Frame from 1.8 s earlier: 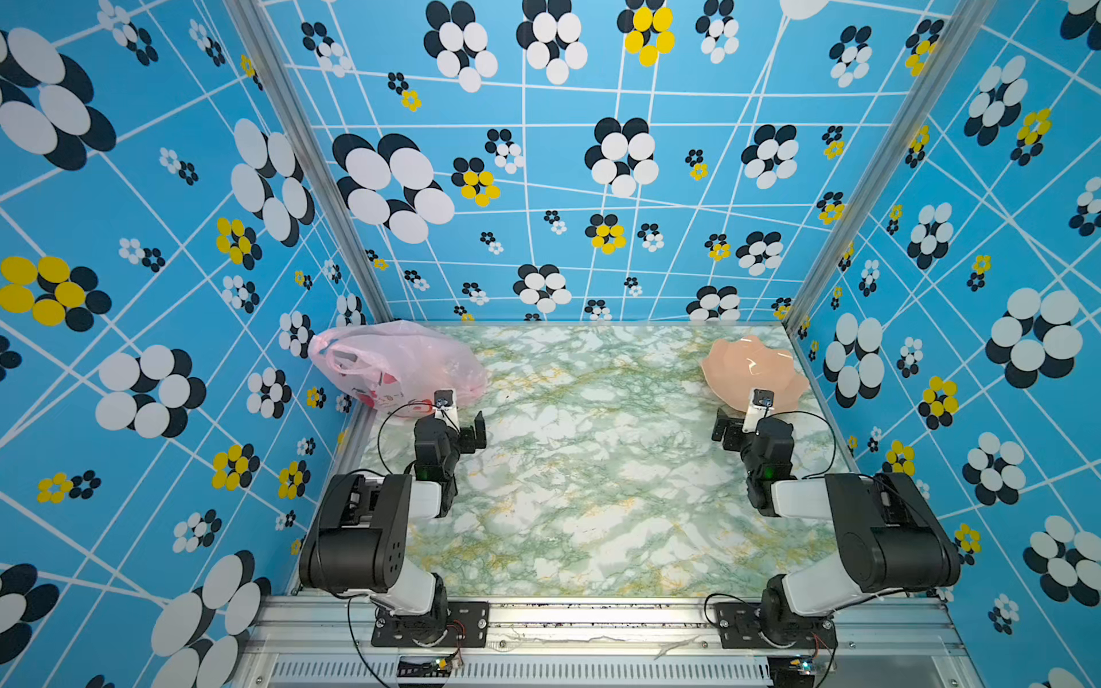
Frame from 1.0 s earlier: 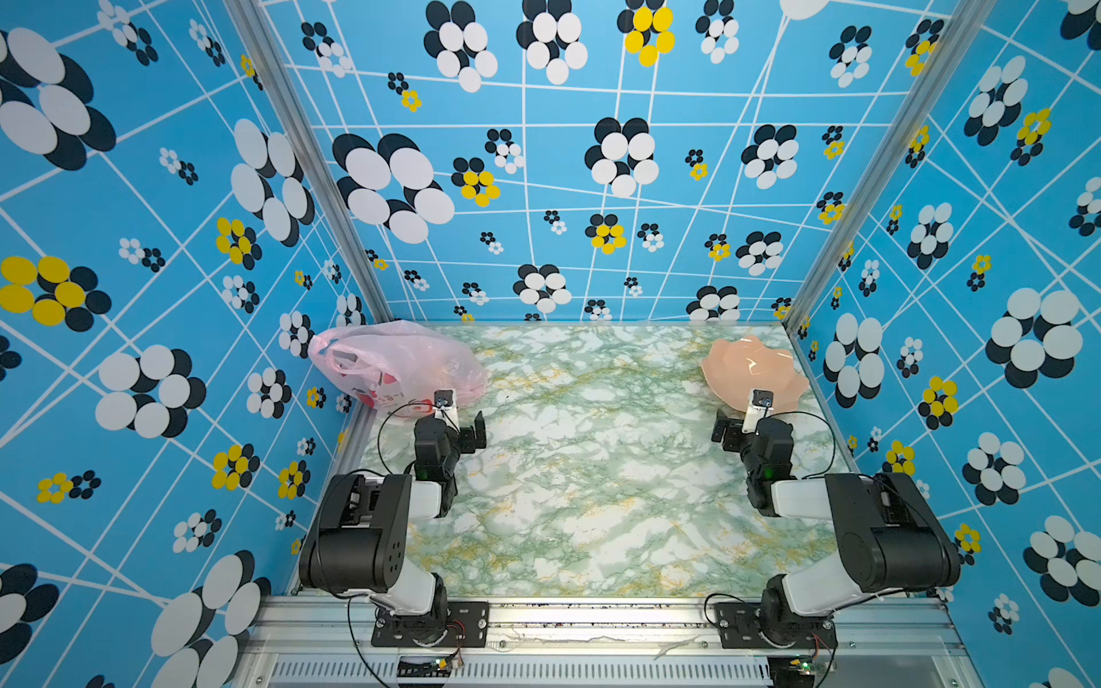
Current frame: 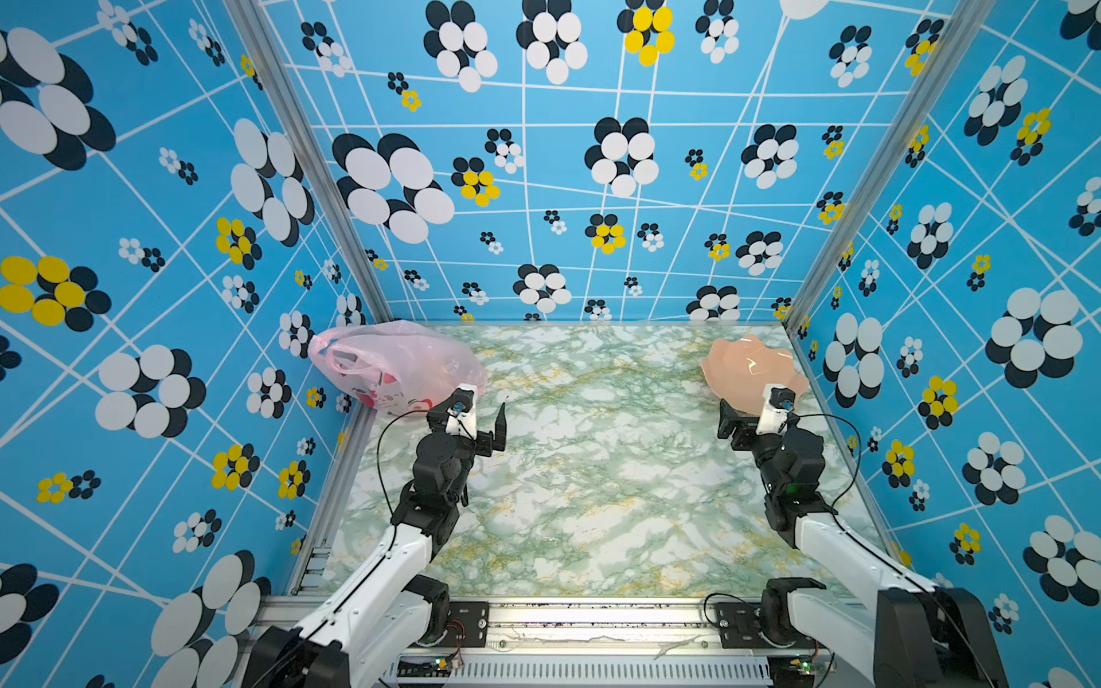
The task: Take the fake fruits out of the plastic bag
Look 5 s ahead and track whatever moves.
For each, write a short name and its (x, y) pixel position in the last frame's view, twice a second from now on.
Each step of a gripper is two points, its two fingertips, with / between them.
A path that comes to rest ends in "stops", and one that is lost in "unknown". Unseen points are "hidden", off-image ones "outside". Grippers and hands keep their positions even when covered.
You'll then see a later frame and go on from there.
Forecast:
pink plastic bag: (399, 366) (399, 366) (402, 368) (409, 369) (428, 351) (496, 349) (571, 375) (588, 385) (592, 386) (590, 387) (588, 370)
robot's left gripper: (459, 396)/(503, 405) (409, 402)/(454, 382) (386, 395)/(419, 363) (378, 357)/(396, 339) (447, 334)/(447, 334) (554, 327)/(554, 327) (660, 369)/(673, 372) (641, 356)/(686, 370) (564, 324)/(611, 325) (560, 326)/(589, 324) (545, 310)/(545, 310)
robot's right gripper: (722, 401)/(766, 403) (734, 396)/(766, 415) (716, 409)/(745, 427) (709, 413)/(738, 430) (711, 413)/(741, 429) (719, 408)/(751, 426) (722, 407)/(754, 426) (702, 400)/(734, 412) (667, 383)/(703, 387) (646, 355)/(676, 359) (650, 313)/(652, 314)

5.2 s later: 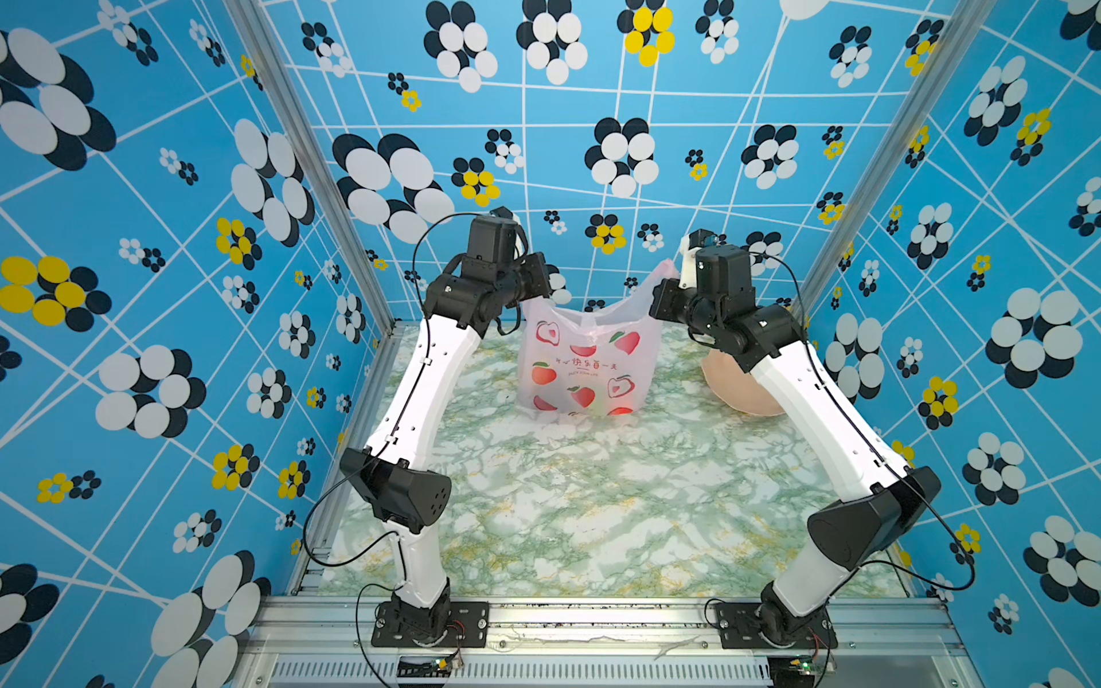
pink plastic bag: (588, 359) (585, 387) (584, 399) (586, 402) (587, 404) stops
yellow fake banana: hidden (592, 378) (592, 380) (592, 381) hidden hidden hidden (583, 402) stops
robot's left gripper: (544, 273)/(544, 273) (524, 357)/(525, 357) (518, 393)/(519, 392) (498, 403)/(526, 391) (509, 372)/(556, 372) (566, 380)/(604, 384) (536, 400)/(576, 404) (517, 413)/(557, 411) (537, 419)/(550, 416) (541, 393)/(543, 393) (538, 406)/(538, 406)
robot's right gripper: (654, 291)/(655, 291) (648, 362)/(648, 362) (655, 393)/(655, 393) (655, 406)/(655, 406) (650, 403)/(650, 403) (651, 411)/(651, 411) (646, 421)/(646, 421) (641, 427)/(641, 427) (645, 428)/(645, 428) (664, 406)/(664, 406) (677, 411)/(677, 411)

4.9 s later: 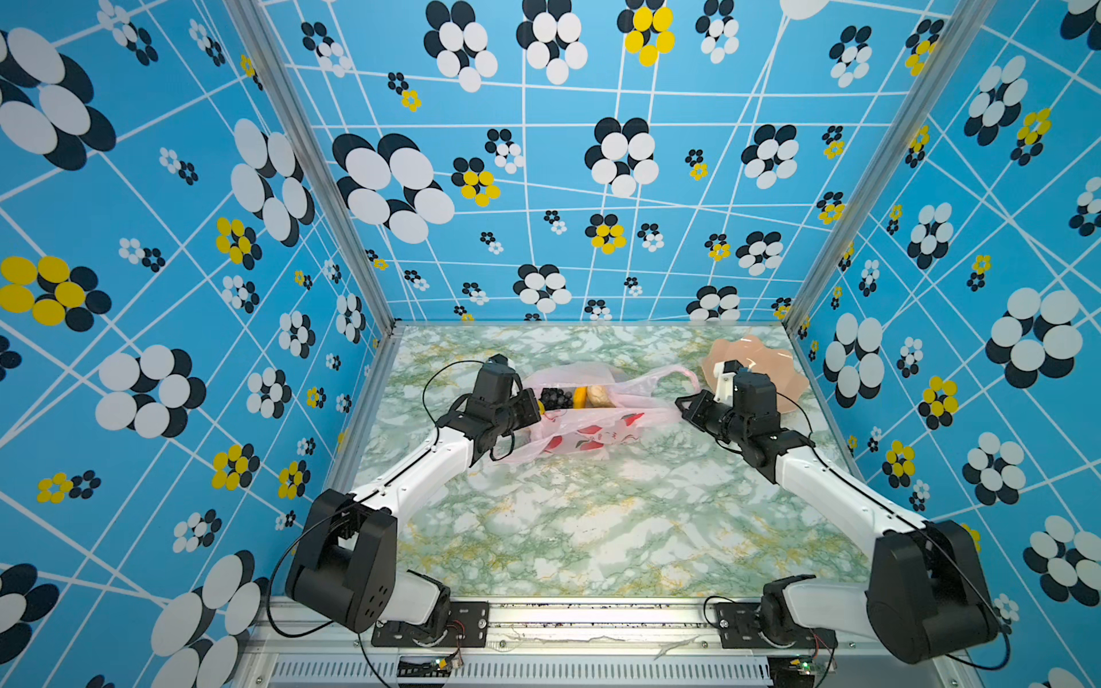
robot's left gripper: (537, 405)/(537, 405) (544, 402)/(544, 402) (555, 401)/(555, 401) (558, 408)/(558, 408) (555, 414)/(555, 414) (539, 413)/(539, 413) (538, 411)/(538, 411) (512, 369)/(512, 369) (545, 397)/(545, 397) (551, 417)/(551, 416) (547, 415)/(548, 415)
robot's right gripper: (676, 401)/(676, 401) (672, 406)/(681, 414) (669, 405)/(704, 412) (622, 403)/(659, 402) (615, 390)/(646, 387) (648, 380)/(648, 380) (626, 380)/(626, 380) (637, 350)/(638, 350) (625, 358)/(642, 369) (615, 386)/(646, 392) (625, 405)/(628, 405)

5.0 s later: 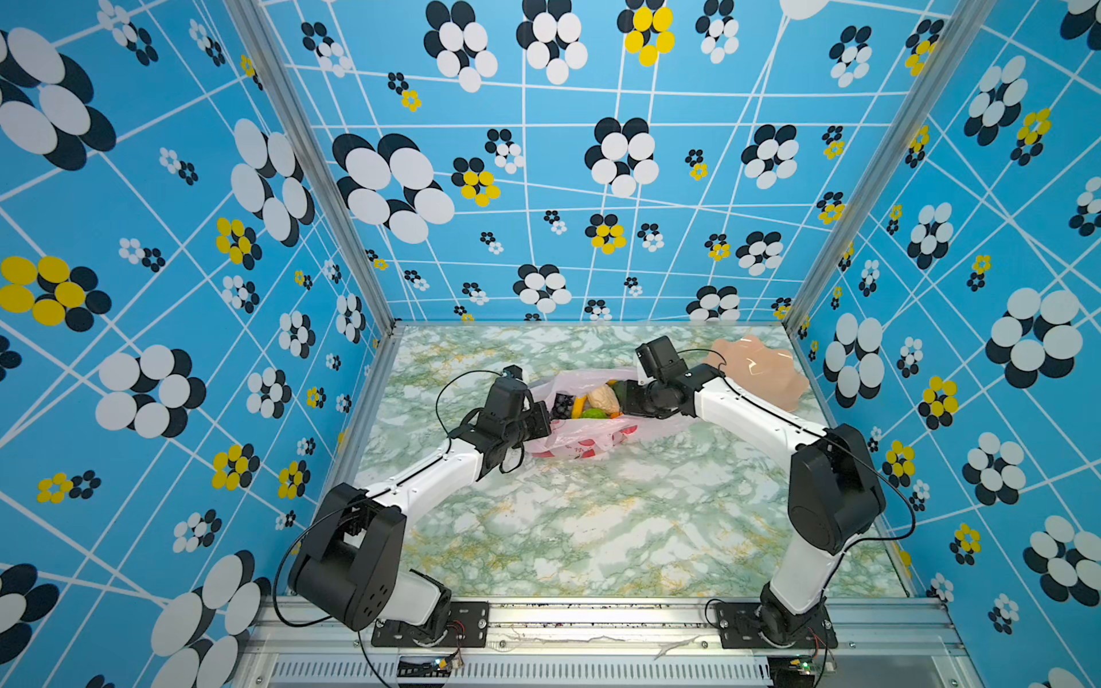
robot's left gripper: (547, 415)/(548, 415) (518, 403)/(520, 401) (500, 411)/(534, 398) (505, 444)/(536, 430) (507, 457)/(509, 455) (514, 443)/(531, 435) (509, 433)/(540, 421) (508, 427)/(510, 426) (541, 428)/(541, 428) (560, 435)/(560, 435) (562, 440)/(562, 440)
robot's right gripper: (625, 405)/(628, 405) (629, 387)/(629, 387) (618, 405)/(618, 405) (624, 414)/(624, 414) (633, 395)/(633, 395) (627, 384)/(627, 384) (622, 396)/(622, 396) (637, 385)/(637, 385) (629, 380)/(646, 392) (623, 411)/(653, 420) (633, 405)/(638, 407)

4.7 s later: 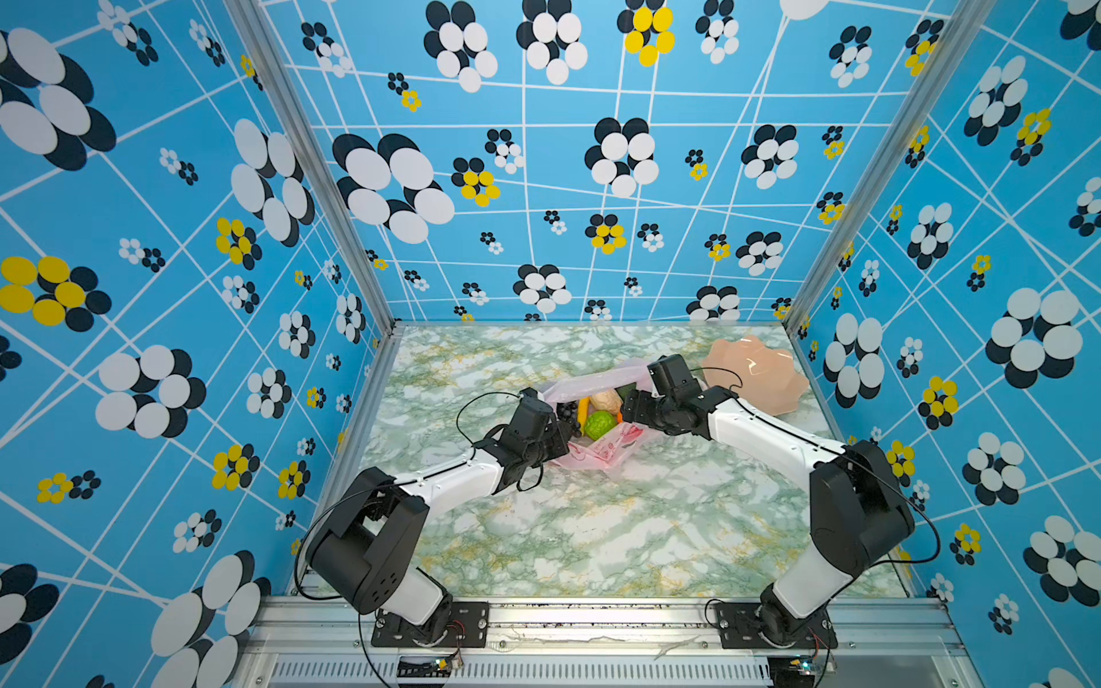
pink plastic bag: (595, 418) (591, 416) (587, 415) (585, 415) (584, 415) (581, 414) stops
robot's left gripper: (564, 438)/(564, 438) (545, 436)/(545, 436) (525, 443)/(540, 434) (543, 404)/(581, 415) (535, 379)/(573, 396) (513, 394)/(515, 393) (522, 389)/(523, 388) (505, 399)/(521, 390) (504, 412)/(543, 397) (515, 449)/(528, 443) (522, 448)/(522, 448)
robot's right gripper: (622, 409)/(653, 418) (641, 413)/(641, 413) (639, 418)/(639, 418) (644, 421)/(644, 421) (647, 419)/(647, 419) (642, 411)/(642, 411) (634, 408)/(634, 408) (638, 409)/(638, 409) (620, 421)/(620, 421) (623, 419)/(623, 419) (628, 409)/(634, 416)

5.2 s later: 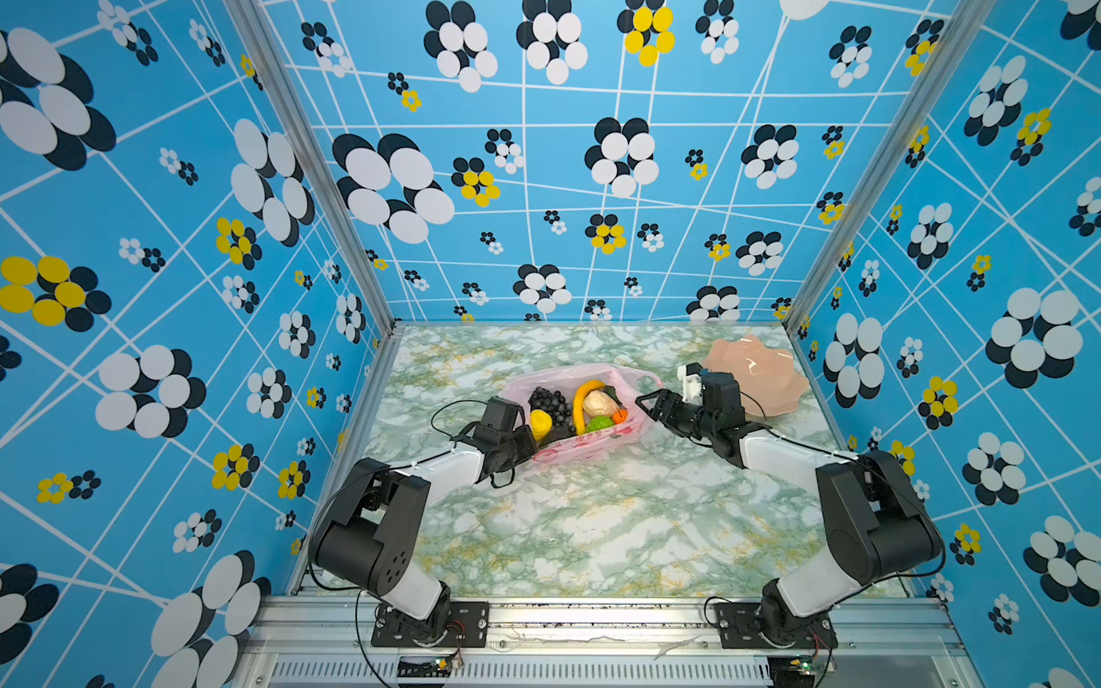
pink plastic bag: (575, 413) (595, 406) (599, 404) (599, 408) (588, 407) (567, 397) (563, 387) stops
yellow fake banana: (581, 402) (592, 394) (592, 394) (594, 398) (590, 397) (569, 387) (554, 382) stops
dark fake grapes: (549, 404) (564, 401) (566, 402) (567, 404) (562, 399) (544, 391) (533, 390) stops
green fake fruit: (599, 423) (618, 411) (619, 408) (624, 410) (620, 407) (598, 395) (585, 387) stops
beige fake fruit: (599, 404) (609, 392) (609, 389) (610, 390) (604, 386) (582, 374) (566, 368) stops
robot's left gripper: (531, 447)/(531, 447) (565, 448)/(565, 448) (574, 455)/(575, 455) (575, 456)/(576, 456) (566, 452)/(567, 452) (527, 432)/(527, 432) (545, 441)/(545, 441) stops
robot's right gripper: (637, 401)/(653, 412) (651, 407)/(676, 417) (634, 401)/(659, 412) (645, 409)/(654, 413) (651, 428)/(651, 428) (608, 401)/(608, 401) (612, 387)/(634, 394) (680, 387)/(705, 404) (763, 401)/(785, 425) (779, 406)/(794, 424) (780, 406)/(782, 409)

